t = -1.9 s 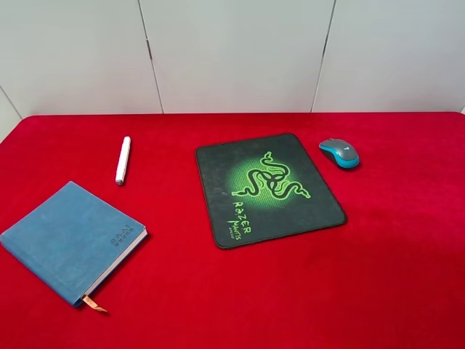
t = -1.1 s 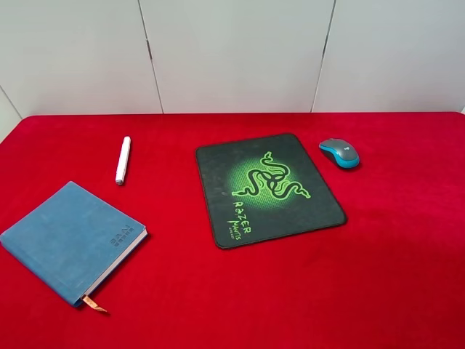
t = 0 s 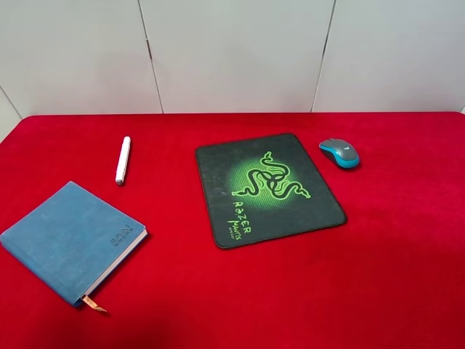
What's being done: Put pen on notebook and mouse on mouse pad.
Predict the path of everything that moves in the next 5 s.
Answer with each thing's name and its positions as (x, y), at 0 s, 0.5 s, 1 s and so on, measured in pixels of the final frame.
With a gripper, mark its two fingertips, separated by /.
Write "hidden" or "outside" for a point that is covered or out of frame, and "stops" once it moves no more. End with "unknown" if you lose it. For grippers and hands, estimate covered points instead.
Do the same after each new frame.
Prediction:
white pen: (124, 161) (124, 161) (124, 161) (124, 161) (124, 161) (124, 161) (124, 161) (126, 159) (110, 131) (89, 110) (65, 149)
left gripper: outside outside outside (92, 145)/(139, 150) (100, 158)/(145, 160) (108, 166)/(148, 167) (116, 169)/(138, 169) (120, 165)/(129, 166) (104, 138)/(114, 139) (81, 118)/(93, 120) (57, 156)/(70, 158)

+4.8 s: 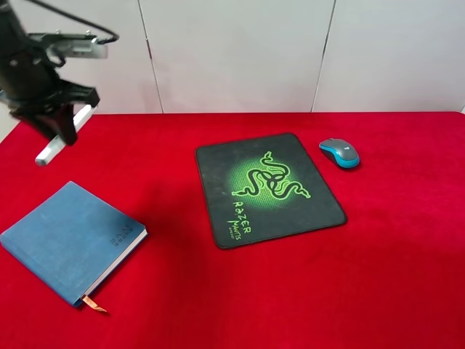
white pen: (66, 135) (63, 180) (61, 223) (67, 231) (70, 235) (72, 238) stops
left gripper: (58, 140)/(71, 143) (55, 188)/(68, 191) (53, 233)/(65, 236) (58, 242)/(70, 244) (60, 245)/(74, 247) (44, 242)/(91, 248) (24, 234)/(89, 241) (2, 222)/(75, 229) outside outside outside

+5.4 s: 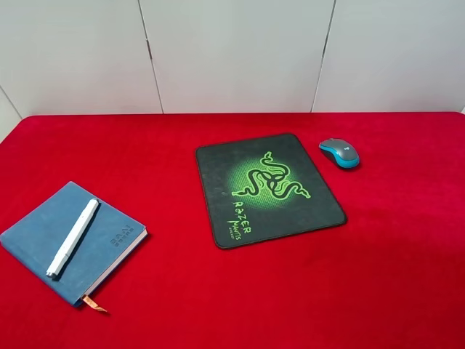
right gripper: outside outside outside outside outside outside (413, 117)/(457, 101) (378, 122)/(424, 107) (355, 138)/(395, 125) (333, 150)/(370, 136) (326, 157)/(358, 144)

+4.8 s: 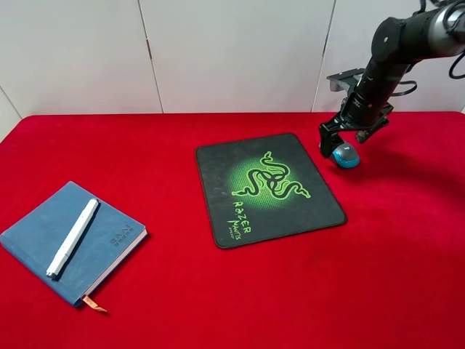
grey and teal computer mouse: (339, 153) (339, 153) (338, 153) (338, 152) (337, 142) (336, 133) (284, 140) (252, 160) (252, 175) (251, 177) (249, 186)
right gripper: (325, 156)/(360, 142) (327, 158)/(356, 145) (329, 160)/(352, 149) (330, 160)/(349, 150) (328, 150)/(349, 140) (326, 140)/(349, 131) (274, 148)/(298, 138) (241, 170)/(265, 157) (242, 186)/(264, 171) (241, 188)/(264, 172) (233, 189)/(275, 171)

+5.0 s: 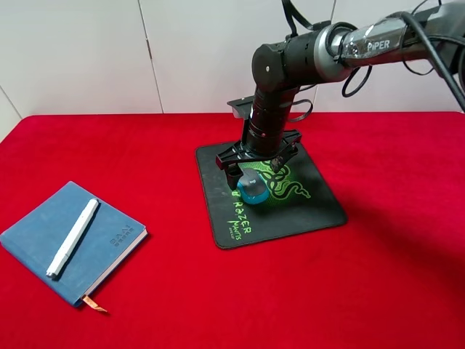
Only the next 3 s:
right gripper: (233, 189)/(275, 171) (264, 192)/(311, 170) (294, 195)/(347, 168) (338, 207)/(397, 175) (425, 231)/(464, 200) outside outside

